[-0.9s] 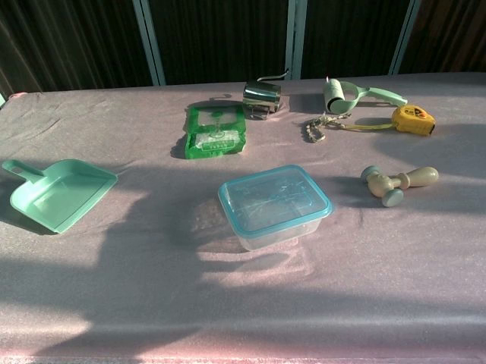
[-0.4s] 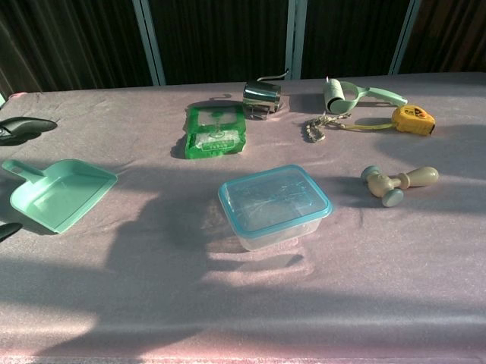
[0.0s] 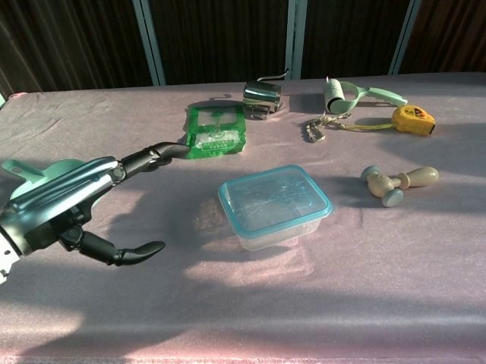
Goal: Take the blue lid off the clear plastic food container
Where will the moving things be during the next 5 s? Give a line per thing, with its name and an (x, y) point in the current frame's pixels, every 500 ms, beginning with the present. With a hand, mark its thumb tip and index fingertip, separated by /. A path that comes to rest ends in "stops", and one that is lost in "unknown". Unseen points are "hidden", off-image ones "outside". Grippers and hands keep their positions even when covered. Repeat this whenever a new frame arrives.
blue plastic lid: (274, 200) (274, 200) (274, 200) (274, 197) (276, 196) (285, 202) (290, 208) stops
clear plastic food container: (275, 209) (275, 209) (275, 209) (274, 206) (276, 205) (284, 212) (289, 216) stops
left robot hand: (163, 244)/(189, 149) (231, 233)/(245, 150) (265, 238)/(279, 158) (264, 237)/(280, 160) (258, 234)/(273, 161) (264, 242)/(280, 166) (267, 249)/(287, 171) (269, 253)/(290, 174) stops
right robot hand: outside outside outside outside outside (484, 199)/(428, 119) (393, 226)/(361, 184) (339, 243)/(320, 218) (341, 242)/(323, 217) (345, 239)/(328, 214) (350, 235)/(333, 210)

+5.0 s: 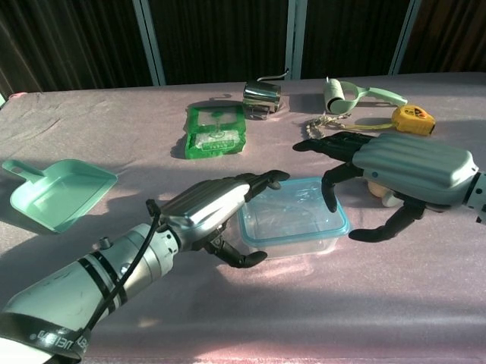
blue plastic lid: (292, 211) (291, 211) (290, 211) (288, 210) (287, 208) (289, 207) (295, 206) (292, 200) (301, 169) (335, 136) (355, 172)
clear plastic food container: (291, 219) (291, 219) (289, 219) (288, 218) (288, 217) (290, 218) (297, 223) (298, 225) (309, 248) (311, 253) (311, 253)
left robot hand: (266, 254)/(289, 176) (266, 255)/(288, 177) (265, 256)/(288, 178) (263, 256)/(286, 179) (262, 256)/(286, 180) (261, 257)/(286, 181) (260, 260)/(289, 184) (257, 256)/(288, 178) (233, 230)/(261, 153) (179, 194)/(205, 113) (122, 193)/(142, 110)
right robot hand: (350, 235)/(333, 210) (348, 234)/(331, 209) (344, 229)/(326, 204) (341, 227)/(323, 201) (339, 218)/(323, 191) (337, 214)/(319, 187) (328, 205)/(311, 178) (320, 198)/(315, 192) (321, 160)/(320, 155) (352, 128)/(350, 122) (371, 183)/(366, 130)

